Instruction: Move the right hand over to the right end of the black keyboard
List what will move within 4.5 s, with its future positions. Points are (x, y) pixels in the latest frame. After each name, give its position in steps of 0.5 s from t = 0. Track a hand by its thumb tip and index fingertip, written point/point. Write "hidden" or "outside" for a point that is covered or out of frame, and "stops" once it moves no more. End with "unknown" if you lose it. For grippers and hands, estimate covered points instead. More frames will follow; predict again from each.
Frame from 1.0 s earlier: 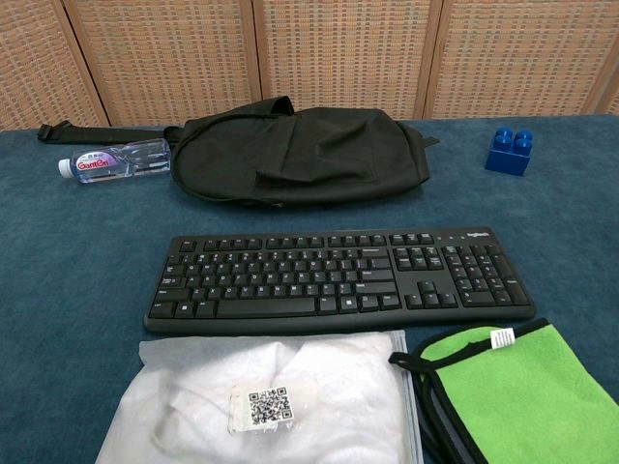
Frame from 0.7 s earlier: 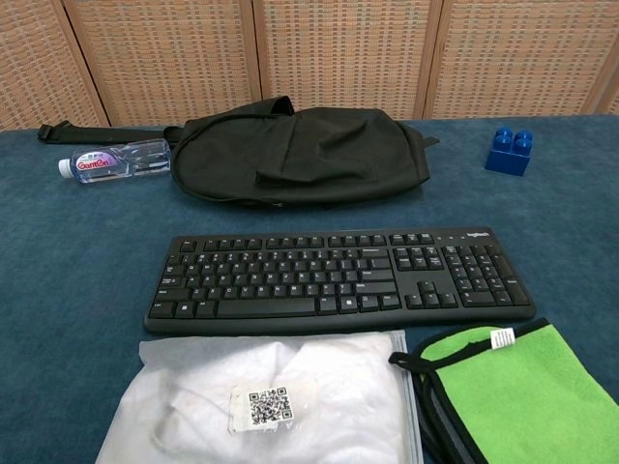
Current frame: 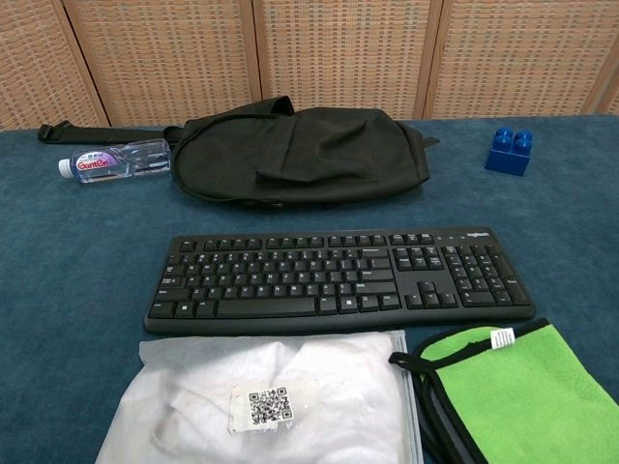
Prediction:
right robot hand: outside outside (617, 188)/(576, 148) (582, 242)/(530, 212) (542, 258)/(494, 230) (532, 261)/(488, 236) (525, 267)/(482, 244) (522, 270)/(481, 247) (520, 269)/(478, 246) (528, 221)/(482, 195)

